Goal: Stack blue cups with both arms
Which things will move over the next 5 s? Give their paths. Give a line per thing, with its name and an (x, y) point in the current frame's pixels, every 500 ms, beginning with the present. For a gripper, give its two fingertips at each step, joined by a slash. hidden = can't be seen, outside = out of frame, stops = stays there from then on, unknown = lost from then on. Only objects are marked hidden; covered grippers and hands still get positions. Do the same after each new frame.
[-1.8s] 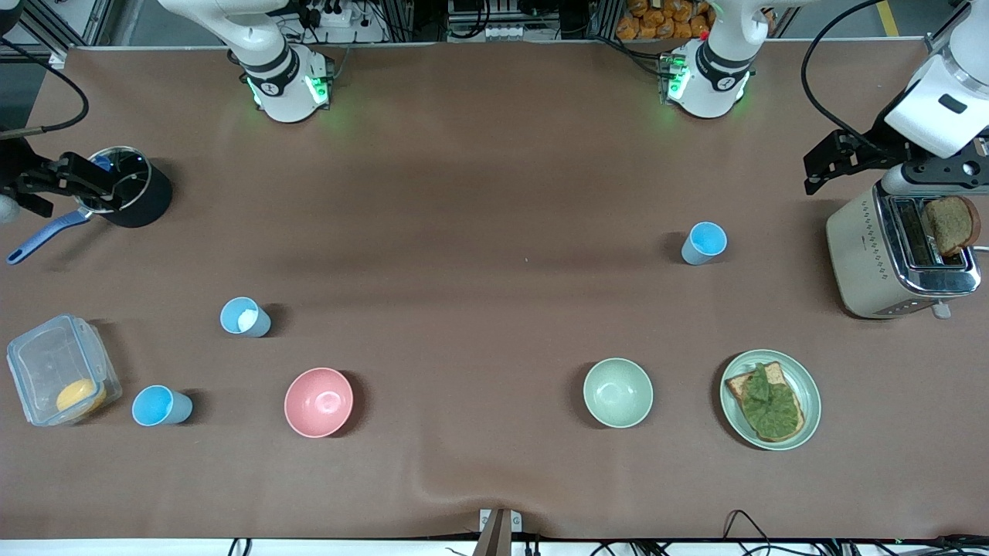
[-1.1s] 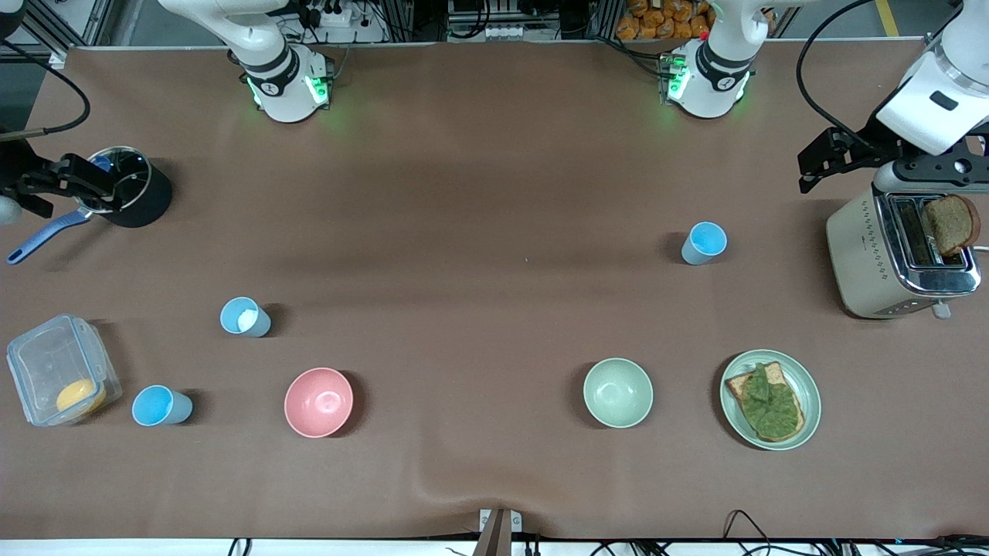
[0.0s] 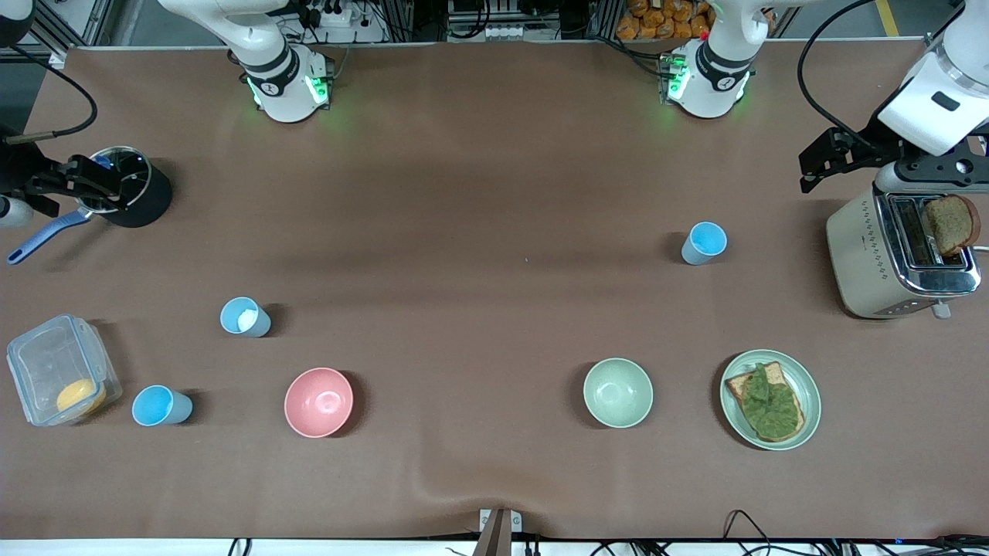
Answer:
pale blue cup with white inside: (244, 317) (244, 317) (244, 317) (244, 317) (244, 317) (244, 317) (244, 317) (246, 294) (266, 273) (422, 266) (489, 268)
robot's right gripper: (60, 211)/(123, 205) (64, 211)/(126, 205) (68, 212)/(130, 205) (122, 255)/(177, 248) (182, 287)/(228, 282) (197, 306)/(238, 306) (207, 311)/(235, 311) (219, 307)/(220, 307) (237, 274)/(238, 274) (412, 273)/(413, 273) (504, 272)/(505, 272)

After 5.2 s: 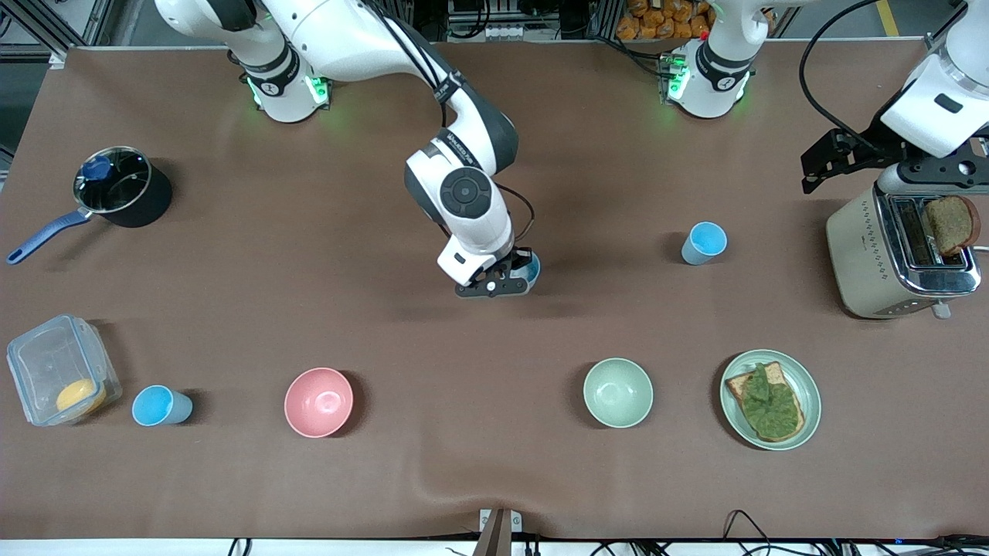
robot's left gripper: (806, 190)/(873, 191) (807, 190)/(873, 191) (807, 190)/(873, 191) (791, 204)/(855, 206) (761, 234)/(820, 238) (723, 266)/(775, 271) (672, 266)/(717, 269) (668, 251)/(710, 253) (670, 242)/(711, 244) (675, 242)/(703, 243) (687, 245)/(688, 245)
robot's right gripper: (502, 271)/(503, 271) (500, 273)/(502, 273) (482, 283)/(515, 283) (388, 297)/(437, 299) (212, 285)/(266, 283) (123, 217)/(180, 216) (92, 184)/(153, 183) (69, 212)/(133, 212) (67, 216)/(130, 216) stops

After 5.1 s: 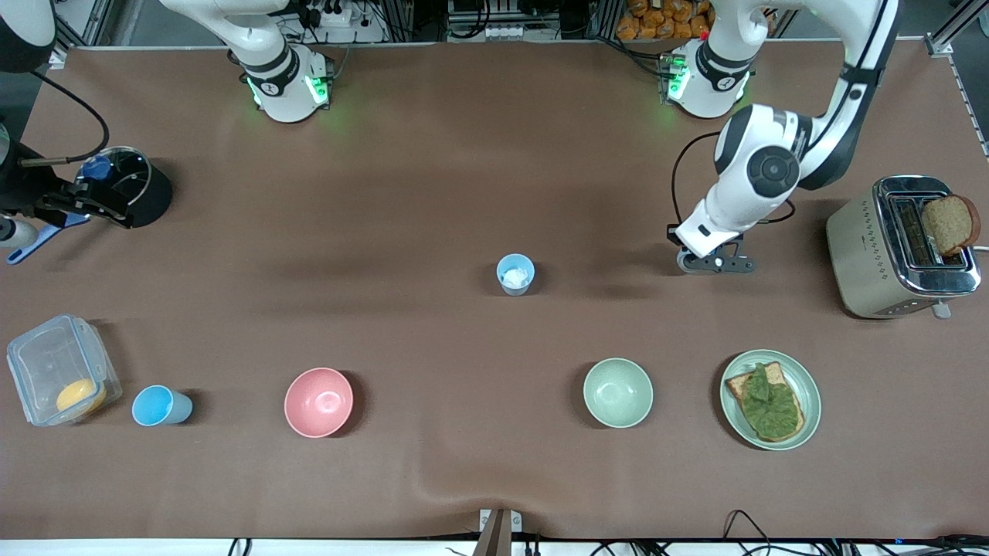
bright blue cup: hidden (671, 250) (628, 249) (571, 254) (530, 261) (517, 265) stops
robot's left gripper: (687, 246)/(688, 246) (659, 237)/(660, 237) (616, 233)/(617, 233) (553, 237)/(554, 237) (523, 252)/(524, 252) (506, 251)/(507, 251) (508, 253)/(509, 253) (507, 253)/(509, 253) (494, 251)/(522, 254) (503, 257)/(548, 259) (677, 222)/(723, 221)

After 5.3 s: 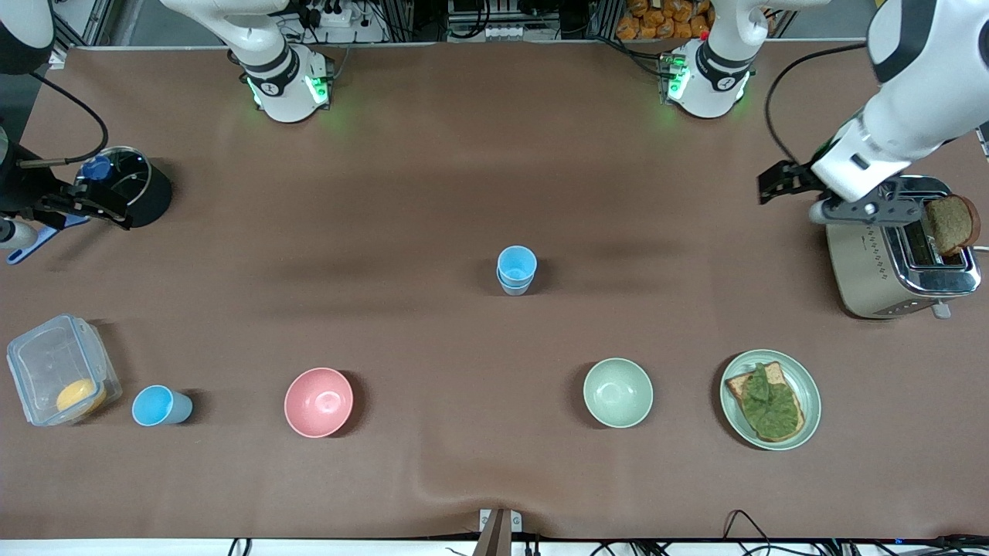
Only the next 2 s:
robot's left gripper: (762, 200)/(816, 203) (816, 169)/(879, 169) (832, 161)/(899, 161) (833, 178)/(899, 178) (835, 196)/(903, 196)

